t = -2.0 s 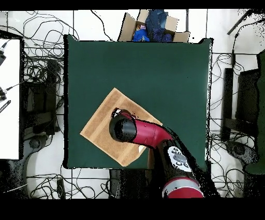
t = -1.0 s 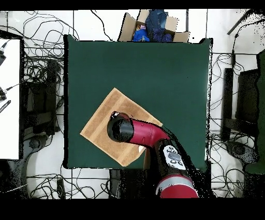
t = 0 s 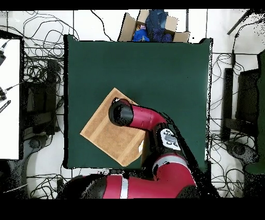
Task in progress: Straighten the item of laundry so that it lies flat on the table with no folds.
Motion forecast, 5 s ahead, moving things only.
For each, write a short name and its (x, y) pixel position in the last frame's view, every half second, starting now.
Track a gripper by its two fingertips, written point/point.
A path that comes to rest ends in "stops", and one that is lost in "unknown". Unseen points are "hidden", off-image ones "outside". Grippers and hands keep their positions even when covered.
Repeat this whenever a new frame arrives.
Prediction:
tan striped towel: (121, 128) (121, 128) (121, 127) (121, 127) (121, 126) (121, 126) (121, 125) (121, 125) (121, 125) (121, 125) (121, 118)
gripper: (124, 103)/(124, 103) (124, 101)/(124, 101) (124, 100)/(124, 100) (124, 100)/(124, 100) (124, 99)/(124, 99) (124, 98)/(124, 98) (124, 98)/(124, 98) stops

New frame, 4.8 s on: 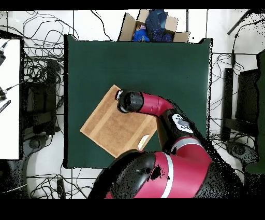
tan striped towel: (121, 125) (121, 102) (121, 98) stops
gripper: (124, 97)/(124, 97) (124, 74)/(124, 74) (129, 50)/(129, 50) (125, 53)/(125, 53) (123, 56)/(123, 56) (119, 59)/(119, 59) (113, 70)/(113, 70) (115, 94)/(115, 94) (118, 104)/(118, 104) (126, 106)/(126, 106) (128, 114)/(128, 114)

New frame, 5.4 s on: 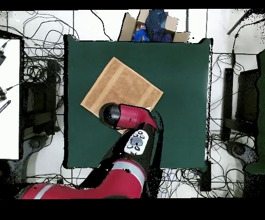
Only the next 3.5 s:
gripper: (132, 116)/(132, 116) (137, 118)/(137, 118) (134, 123)/(134, 123) (128, 131)/(128, 131) (124, 135)/(124, 135) (124, 135)/(124, 135) (124, 135)/(124, 135) (123, 130)/(123, 130)

